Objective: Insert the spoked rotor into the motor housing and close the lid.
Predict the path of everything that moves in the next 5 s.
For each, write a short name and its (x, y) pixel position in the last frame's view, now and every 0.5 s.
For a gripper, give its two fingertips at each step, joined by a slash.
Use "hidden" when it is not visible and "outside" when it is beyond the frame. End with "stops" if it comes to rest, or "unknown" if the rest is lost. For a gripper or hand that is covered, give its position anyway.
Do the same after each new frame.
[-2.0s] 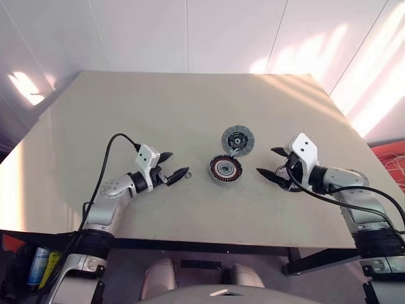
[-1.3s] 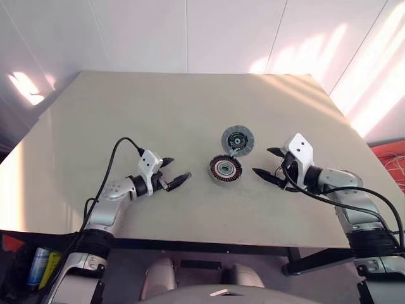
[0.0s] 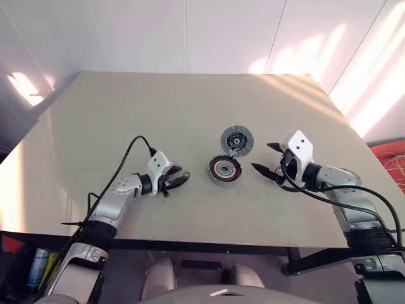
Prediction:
left gripper: (182, 168)/(189, 176) (183, 168)/(187, 174) (187, 141)/(193, 146) (184, 146)/(189, 151) (182, 156)/(188, 163) (181, 160)/(188, 169) (180, 163)/(188, 174) (177, 154)/(182, 161) (173, 144)/(176, 148) (177, 145)/(180, 148) (187, 156)/(195, 165)

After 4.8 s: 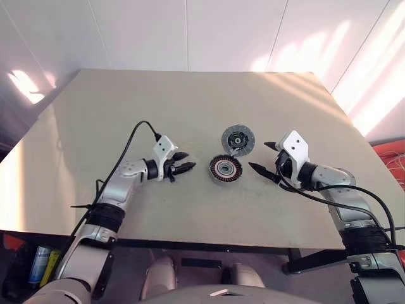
small metal ring: (189, 168) (190, 167) (188, 168) (186, 169) (184, 170) (185, 170) (182, 166) (180, 162) stops
left gripper: (189, 155)/(196, 163) (185, 158)/(193, 168) (187, 160)/(194, 170) (187, 161)/(194, 171) (182, 162)/(189, 172) (181, 162)/(188, 173) (180, 141)/(186, 149) (180, 129)/(186, 133) (182, 149)/(190, 160) (180, 149)/(192, 163) (182, 156)/(194, 170)

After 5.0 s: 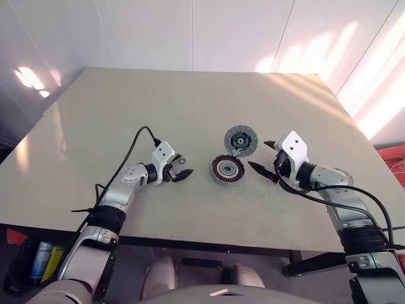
small metal ring: (182, 161) (183, 162) (184, 163) (178, 147) (168, 121) (191, 134) (217, 147) (231, 156) (232, 161) (230, 166) (230, 168)
left gripper: (182, 156)/(194, 170) (184, 158)/(192, 168) (185, 160)/(190, 167) (179, 145)/(183, 150) (169, 119)/(171, 122) (192, 131)/(195, 135) (218, 144)/(221, 149) (231, 153)/(235, 158) (233, 158)/(235, 164) (233, 160)/(235, 168) (230, 157)/(235, 173)

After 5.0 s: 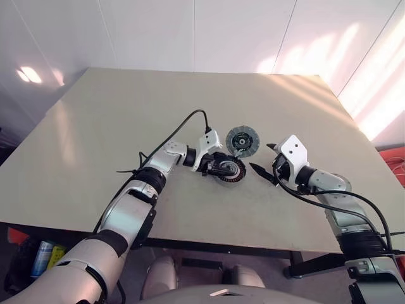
left gripper: (230, 157)/(235, 173) (209, 143)/(216, 155) (190, 132)/(201, 141) (189, 134)/(200, 143) (187, 135)/(199, 144) (188, 134)/(199, 143) (188, 134)/(199, 143) (187, 134)/(199, 144) (185, 135)/(197, 144) stops
right gripper: (266, 144)/(249, 163) (258, 150)/(250, 160) (249, 157)/(248, 159) (234, 160)/(233, 162) (226, 163)/(225, 165) (226, 161)/(225, 163) (225, 158)/(224, 160) (225, 159)/(224, 161) (224, 162)/(224, 164) (227, 157)/(225, 159) (225, 158)/(224, 160)

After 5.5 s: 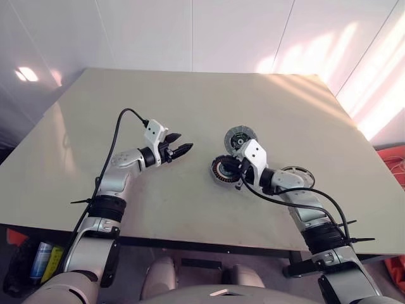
left gripper: (182, 134)/(194, 144) (184, 131)/(196, 140) (186, 127)/(199, 136) (185, 128)/(197, 137) (185, 132)/(197, 141) (185, 134)/(197, 144) (186, 136)/(198, 145) (187, 137)/(198, 147) (189, 135)/(201, 145) (189, 136)/(201, 146) (187, 142)/(199, 151)
right gripper: (221, 160)/(221, 162) (222, 152)/(221, 154) (223, 148)/(221, 149) (223, 161)/(222, 163) (231, 154)/(230, 156) (248, 152)/(247, 154) (266, 152)/(264, 154) (285, 153)/(282, 154) (322, 149)/(320, 150) (326, 160)/(325, 162) (310, 171)/(309, 172)

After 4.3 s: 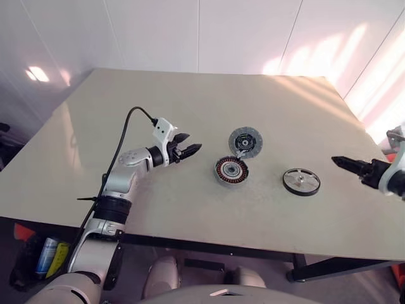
spoked rotor: (301, 182) (300, 182) (298, 182) (291, 175) (276, 157) (262, 152) (248, 158) (235, 163) (232, 166) stops
left gripper: (190, 134)/(202, 144) (188, 139)/(200, 149) (186, 145)/(197, 154) (185, 145)/(196, 155) (185, 143)/(196, 153) (184, 141)/(196, 151) (183, 140)/(194, 151) (182, 140)/(193, 150) (180, 140)/(192, 150) stops
right gripper: (333, 156)/(332, 158) (317, 167)/(316, 168) (301, 177)/(300, 178) (292, 175)/(292, 177) (279, 158)/(278, 160) (265, 152)/(264, 155) (251, 156)/(250, 159) (238, 161)/(237, 164) (235, 163)/(234, 166) (235, 162)/(234, 165) (234, 159)/(235, 166)

